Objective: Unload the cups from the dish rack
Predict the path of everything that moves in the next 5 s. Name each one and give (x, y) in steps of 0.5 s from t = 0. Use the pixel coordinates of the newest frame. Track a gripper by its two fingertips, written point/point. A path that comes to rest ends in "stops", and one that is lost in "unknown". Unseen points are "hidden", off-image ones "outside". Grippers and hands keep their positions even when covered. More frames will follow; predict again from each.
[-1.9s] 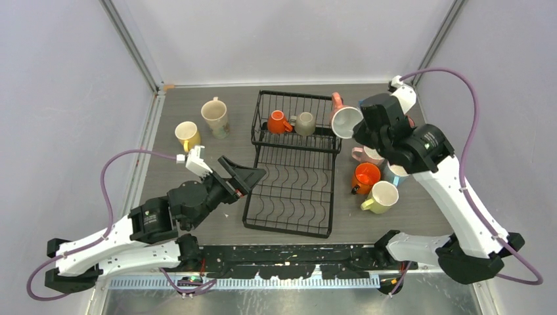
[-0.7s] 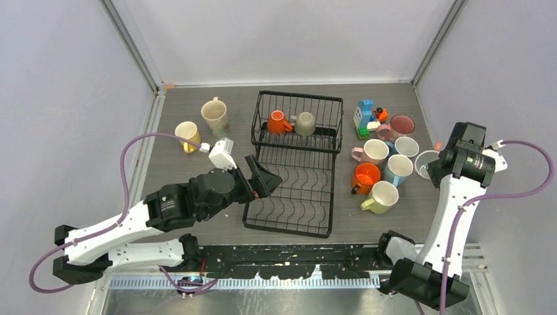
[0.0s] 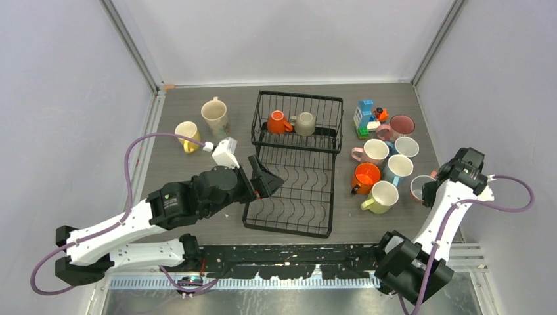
robot's left gripper: (259, 186)/(282, 180) (258, 187)/(282, 181) (257, 188)/(280, 182) (257, 188)/(281, 183) (256, 174)/(282, 173) (260, 125)/(291, 126) (276, 115)/(306, 119) (294, 106)/(319, 113) (290, 110)/(312, 116) (277, 103)/(301, 107) (247, 101)/(272, 101)
robot's right gripper: (425, 202)/(425, 204) (418, 207)/(418, 209) (418, 202)/(419, 211) (423, 189)/(427, 216) (427, 167)/(435, 197) (395, 136)/(415, 161) (384, 126)/(407, 146) (373, 122)/(399, 139) (362, 116)/(391, 130) (336, 111)/(365, 117) (303, 121)/(331, 119)

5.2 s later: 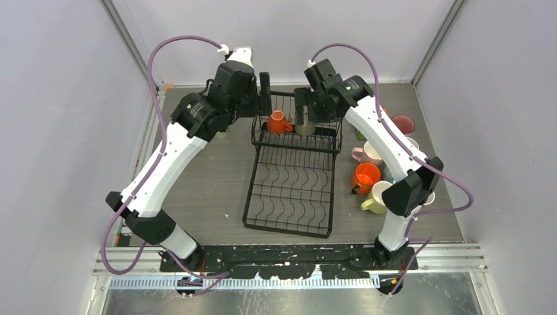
small grey cup: (304, 124) (304, 124) (307, 118) (311, 110) (313, 102) (302, 95) (298, 92) (296, 91) (295, 93) (294, 96) (250, 97)
robot's left gripper: (245, 103)/(270, 103) (247, 108)/(272, 108) (250, 111)/(274, 111) (257, 110)/(279, 109) (273, 115)/(288, 112) (289, 107)/(299, 104) (296, 98)/(302, 96) (301, 95)/(303, 94) (302, 94)/(304, 93) (301, 101)/(303, 100) (266, 101)/(269, 100)
robot's right gripper: (300, 123)/(325, 120) (296, 122)/(319, 120) (299, 122)/(317, 120) (307, 113)/(327, 113) (308, 96)/(324, 104) (298, 88)/(310, 101) (295, 84)/(303, 99) (293, 83)/(299, 99) (294, 83)/(300, 100) (302, 81)/(313, 104) (323, 97)/(341, 114)

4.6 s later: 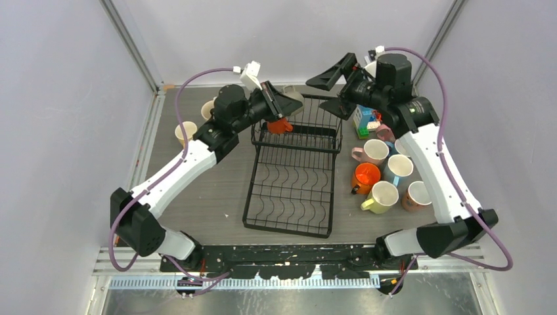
small grey cup: (291, 98) (235, 97) hidden hidden (185, 128) (185, 129) (185, 129) (185, 129) (185, 129) hidden hidden
robot's left gripper: (299, 103)/(300, 103) (247, 99)/(250, 98) (198, 113)/(201, 112) (189, 125)/(191, 123) (191, 126)/(193, 124) (192, 128)/(194, 126) (192, 128)/(195, 125) (190, 130)/(197, 124) (186, 125)/(197, 117) (186, 113)/(203, 100) (211, 100)/(235, 91)
robot's right gripper: (308, 83)/(320, 104) (325, 102)/(345, 118) (332, 121)/(354, 133) (337, 133)/(360, 143) (336, 135)/(360, 145) (335, 138)/(358, 147) (334, 138)/(358, 148) (334, 138)/(358, 148) (334, 138)/(357, 148) (333, 138)/(357, 148) (338, 139)/(362, 148)

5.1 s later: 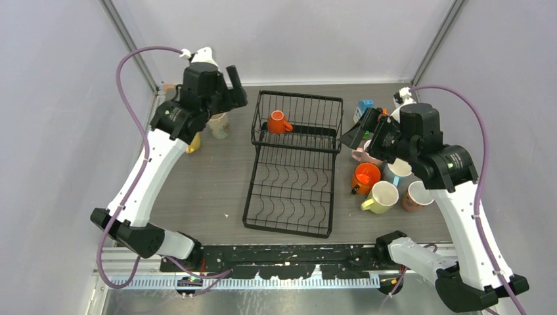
small orange cup: (278, 123) (278, 123) (278, 123) (278, 123) (281, 123) (285, 124) (287, 124) (287, 124) (287, 120) (288, 115) (296, 113)
robot's left gripper: (220, 100)/(245, 94) (262, 103)/(289, 104) (268, 111)/(293, 114) (265, 113)/(287, 113) (274, 116)/(290, 116) (279, 114)/(296, 116) (274, 118)/(297, 119) (278, 119)/(295, 120) (277, 117)/(294, 116) (280, 111)/(296, 107) (288, 114)/(302, 105)
robot's right gripper: (342, 138)/(366, 148) (351, 144)/(375, 154) (350, 146)/(375, 157) (349, 149)/(373, 159) (348, 150)/(372, 160) (347, 150)/(371, 160) (345, 151)/(369, 162) (344, 151)/(368, 162) (335, 136)/(358, 146) (327, 125)/(348, 135) (313, 113)/(333, 119)

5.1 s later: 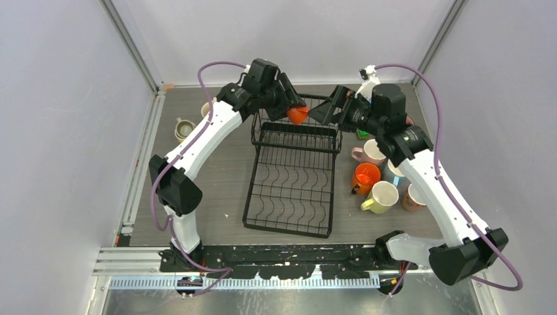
small orange cup: (297, 113) (300, 110) (303, 106) (305, 103) (307, 101) (316, 102) (326, 105) (353, 120) (378, 149) (387, 175) (386, 187)
robot's left gripper: (290, 114)/(303, 105) (294, 111)/(306, 100) (298, 109)/(308, 96) (304, 108)/(312, 94) (305, 105)/(311, 90) (305, 106)/(314, 86) (297, 93)/(312, 74) (279, 103)/(299, 94) (280, 137)/(301, 140) (266, 156)/(286, 161) (260, 165)/(281, 170)
robot's right gripper: (309, 113)/(328, 118) (301, 114)/(317, 117) (301, 108)/(312, 110) (302, 103)/(308, 105) (304, 102)/(307, 103) (308, 98)/(309, 98) (319, 100)/(320, 100) (348, 116)/(350, 117) (375, 146)/(377, 147) (381, 172)/(383, 173) (381, 183)/(382, 184)

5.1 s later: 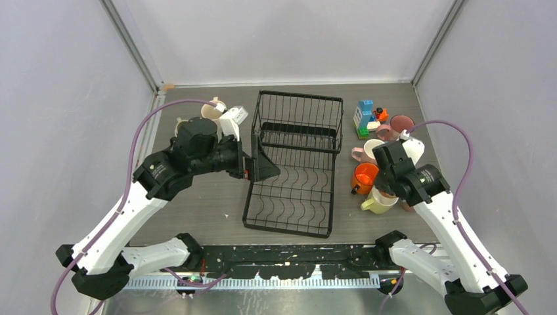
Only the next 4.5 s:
robot's left gripper: (259, 165)/(280, 171) (258, 167)/(278, 172) (257, 168)/(277, 174) (257, 169)/(277, 175) (258, 170)/(278, 176) (258, 171)/(278, 177) (258, 172)/(278, 177) (253, 166)/(275, 171) (246, 160)/(271, 163) (235, 151)/(263, 151)
robot's right gripper: (381, 182)/(383, 183) (381, 185)/(383, 185) (380, 187)/(381, 188) (379, 188)/(381, 189) (377, 187)/(382, 191) (378, 184)/(384, 189) (381, 179)/(389, 186) (374, 151)/(398, 170) (347, 114)/(368, 130) (322, 108)/(342, 119)

